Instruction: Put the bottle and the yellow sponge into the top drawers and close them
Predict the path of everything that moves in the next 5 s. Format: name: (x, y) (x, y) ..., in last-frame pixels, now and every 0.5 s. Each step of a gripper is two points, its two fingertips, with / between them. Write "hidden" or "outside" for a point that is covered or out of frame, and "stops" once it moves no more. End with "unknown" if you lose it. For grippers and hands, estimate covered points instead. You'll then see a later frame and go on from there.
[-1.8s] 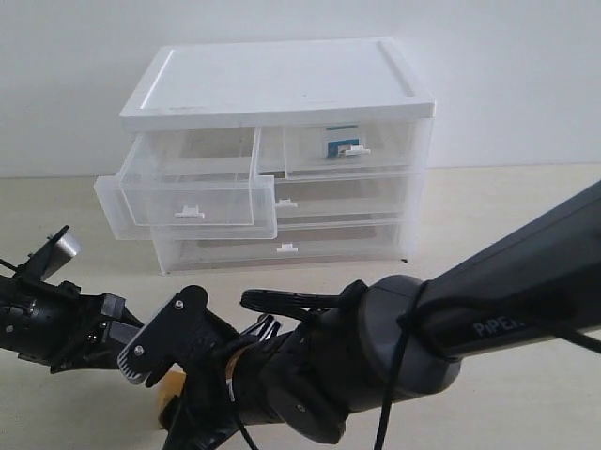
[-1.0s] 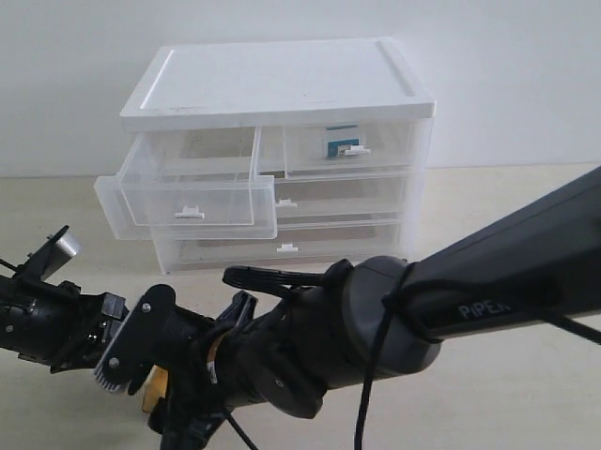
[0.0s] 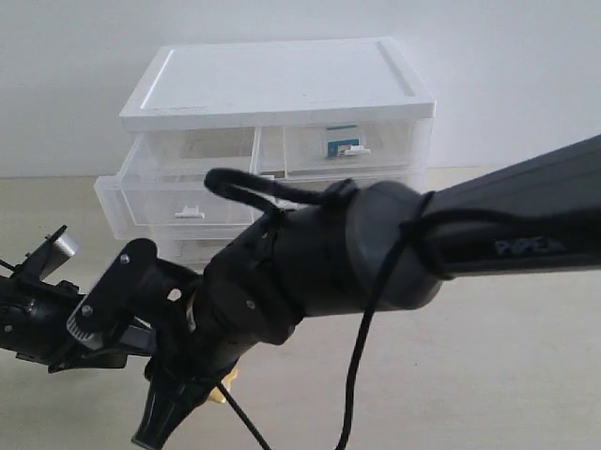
yellow sponge wedge: (209, 378) (193, 205) (180, 121) (177, 147) (173, 173) (171, 189) (171, 192) (171, 192) (172, 193) (174, 193) (179, 194)
robot's right gripper: (163, 385)/(181, 352) (141, 186)/(169, 163) (132, 91)/(164, 79) (131, 101)/(184, 84) (190, 148)/(191, 148) (153, 143)/(153, 143) (145, 162)/(145, 162) (126, 161)/(127, 161) (170, 140)/(171, 140) (135, 168)/(135, 168) (138, 173)/(138, 173)

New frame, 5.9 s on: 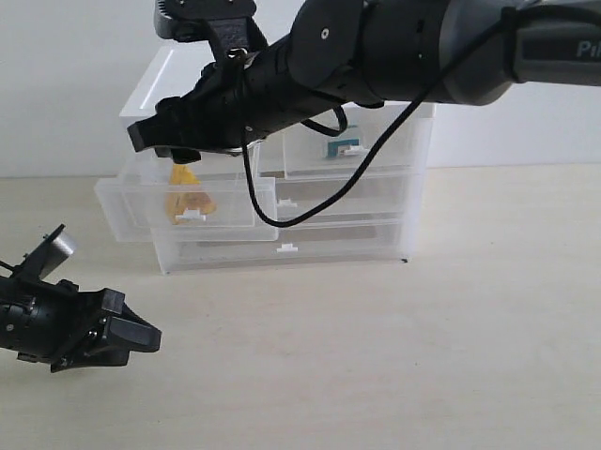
yellow sponge wedge: (189, 194) (189, 196) (195, 187) (209, 181) (217, 179) (204, 174) (212, 181) (229, 193) stops
robot's right gripper: (156, 144)/(203, 133) (166, 163)/(198, 153) (178, 169)/(191, 165) (213, 147)/(222, 142) (202, 150)/(208, 147) (189, 145)/(196, 142) (202, 137)/(204, 135) (185, 155)/(186, 155) (166, 171)/(201, 151) (204, 133)/(204, 132) (227, 188)/(227, 188)

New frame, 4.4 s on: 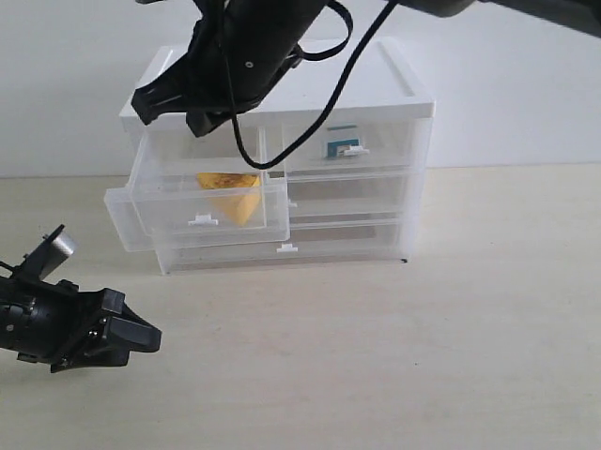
yellow sponge wedge: (232, 195) (232, 195) (226, 192) (213, 188) (209, 183) (215, 174) (205, 206) (205, 206) (205, 199) (209, 161) (210, 158)
small clear plastic drawer: (201, 194) (201, 194) (197, 191) (185, 184) (178, 177) (184, 168) (178, 191) (178, 191) (180, 186) (190, 161) (190, 161)
white plastic drawer cabinet: (281, 155) (281, 155) (277, 154) (267, 153) (263, 152) (269, 148) (269, 155) stops
robot's left gripper: (129, 355)/(160, 340) (129, 355)/(160, 340) (130, 355)/(160, 340) (131, 354)/(161, 339) (131, 354)/(161, 339) (142, 345)/(157, 338) (165, 329)/(167, 328) (157, 291)/(158, 290) (149, 222)/(151, 221) (142, 122)/(144, 121) (133, 191)/(135, 190)
robot's right gripper: (195, 125)/(198, 124) (221, 169)/(221, 169) (224, 233)/(224, 233) (200, 202)/(200, 202) (177, 181)/(177, 181) (173, 131)/(173, 131) (206, 153)/(206, 153) (238, 222)/(238, 222) (233, 193)/(233, 193) (214, 140)/(214, 140) (219, 202)/(219, 202)

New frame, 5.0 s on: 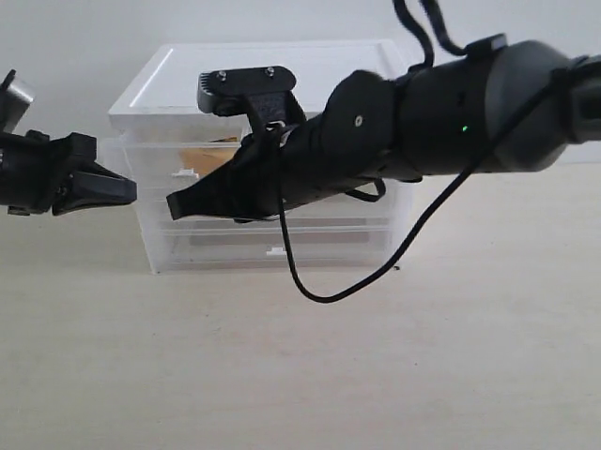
yellow sponge wedge: (210, 158) (213, 150) (213, 150) (215, 147) stops
small clear plastic drawer: (190, 161) (194, 153) (194, 153) (196, 152) stops
robot's left gripper: (133, 191)/(135, 190) (116, 92)/(117, 91) (125, 116)/(126, 114) (136, 172)/(137, 170) (131, 194)/(133, 193) (87, 248)/(88, 247) (63, 231)/(64, 233) outside outside stops
robot's right gripper: (219, 202)/(219, 202) (236, 133)/(236, 133) (230, 133)/(230, 133) (238, 145)/(238, 145) (264, 127)/(264, 127) (371, 157)/(371, 157) (370, 162)/(370, 162) stops

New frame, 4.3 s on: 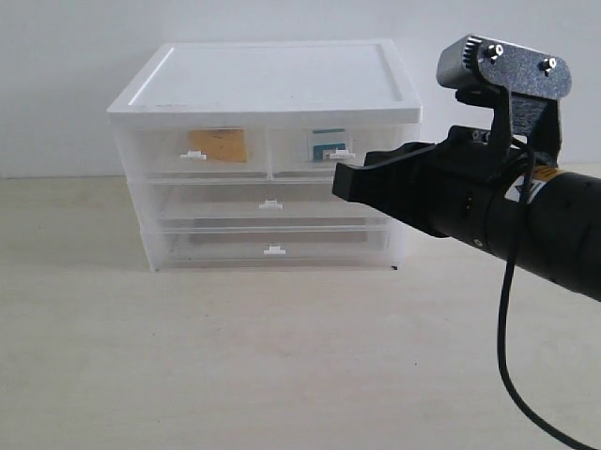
robot's right gripper: (370, 163)/(370, 163) (370, 163)/(370, 163) (370, 163)/(370, 163) (370, 163)/(370, 163) (370, 163)/(370, 163) (370, 163)/(370, 163) (370, 163)/(370, 163) (387, 184)/(387, 184) outside outside outside

